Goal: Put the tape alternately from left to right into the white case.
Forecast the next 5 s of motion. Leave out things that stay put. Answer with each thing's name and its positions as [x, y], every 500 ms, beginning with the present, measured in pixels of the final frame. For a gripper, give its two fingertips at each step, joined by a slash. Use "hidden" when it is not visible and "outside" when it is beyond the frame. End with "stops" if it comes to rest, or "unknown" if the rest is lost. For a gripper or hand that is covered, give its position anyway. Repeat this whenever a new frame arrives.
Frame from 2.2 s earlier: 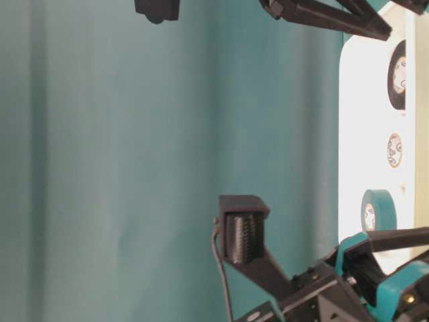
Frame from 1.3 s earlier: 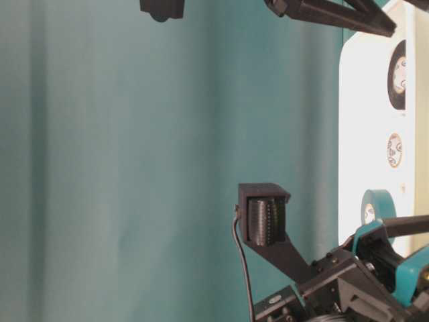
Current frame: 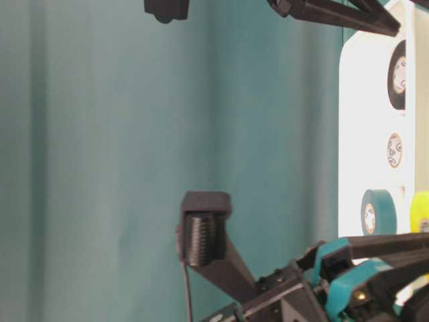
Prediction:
yellow tape roll: [428, 236] [382, 204] [343, 177] [335, 161] [328, 156] [338, 151] [372, 135] [378, 132] stops
robot's left gripper: outside [403, 203]/[407, 204] [349, 166]/[352, 166] [341, 150]/[344, 150] [330, 149]/[333, 148] [333, 146]/[338, 145] [321, 149]/[356, 142] [327, 160]/[363, 155] [336, 189]/[379, 200] [363, 216]/[407, 230] [384, 235]/outside

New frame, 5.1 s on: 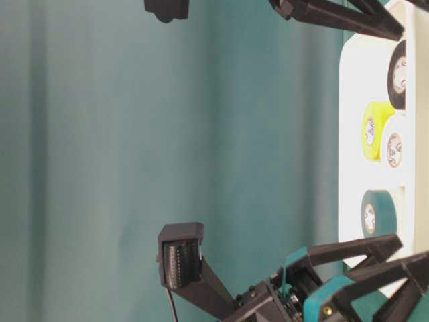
robot's left gripper: [387, 237]/outside [408, 249]/outside [409, 251]/outside [409, 250]/outside [409, 251]/outside [410, 252]/outside [410, 252]/outside [410, 252]/outside [414, 256]/outside [414, 257]/outside [417, 260]/outside
robot's right gripper: outside/[392, 40] outside/[392, 39] outside/[398, 34] outside outside outside outside outside outside outside outside

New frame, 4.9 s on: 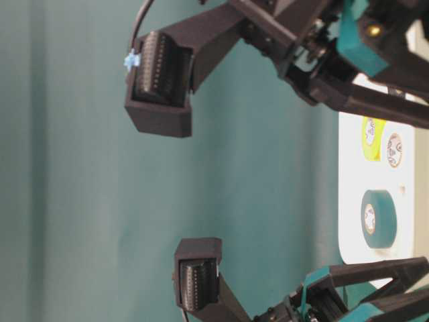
red tape roll: hidden [418, 132] [390, 151] [367, 178] [371, 198] [375, 218] [379, 220] [400, 223] stops
robot's left gripper: [417, 260]/outside [416, 258]/outside [414, 256]/outside stops
robot's right gripper: outside outside/[416, 140] [353, 170]/[344, 165] [346, 191]/[340, 184] [344, 221]/[337, 213] [359, 228]/[351, 219] [364, 229]/[356, 220] [370, 235]/[351, 215] [357, 216]/[339, 198] [365, 165]/[345, 156] [377, 122]/[353, 127]

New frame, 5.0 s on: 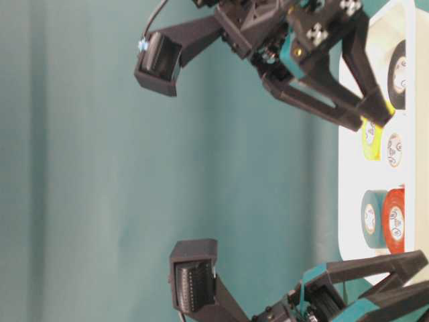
blue tape roll: hidden hidden hidden hidden hidden hidden hidden hidden hidden [428, 247] [387, 221]
robot's left gripper: [413, 254]/outside [413, 254]/outside outside outside outside outside outside outside outside outside [366, 211]/[370, 212]
robot's right gripper: [376, 124]/[353, 128] [416, 78]/[382, 98] [415, 78]/[382, 98] [415, 78]/[382, 98] [415, 79]/[382, 98] [415, 78]/[382, 98] [415, 79]/[382, 98] [415, 78]/[382, 98] [417, 77]/[384, 97] [417, 77]/[384, 97] [424, 70]/[389, 91]

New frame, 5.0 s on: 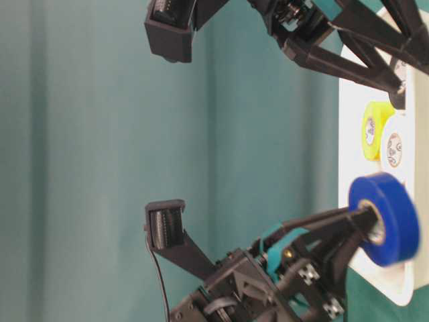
blue tape roll: [384, 219] [345, 193] [321, 157] [317, 124] [331, 105] [358, 100] [366, 82] stops
robot's left gripper: [362, 210]/[365, 210] [317, 190]/[319, 189] [304, 158]/[306, 156] [304, 124]/[306, 122] [298, 104]/[301, 102] [302, 107]/[311, 102] [298, 116]/[328, 101] [301, 135]/[331, 123] [321, 166]/[360, 168] [359, 198]/[404, 211] [390, 218]/outside
robot's right gripper: [425, 70]/[390, 91] outside/[403, 93] outside/[404, 94] outside/[403, 94] outside/[408, 93] stops

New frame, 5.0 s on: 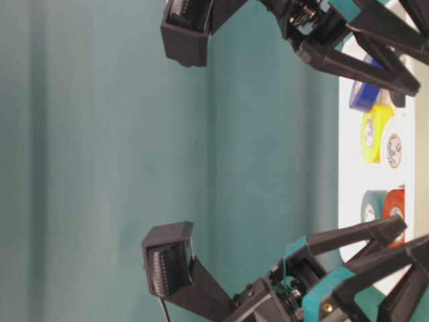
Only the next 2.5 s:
robot's left gripper: [390, 218]/outside [390, 222]/outside [366, 255]/[409, 286] [347, 293]/outside outside outside
robot's right gripper: outside/[407, 94] outside/[404, 88] [416, 37]/[383, 64] [386, 12]/[359, 43] outside/[337, 23] outside

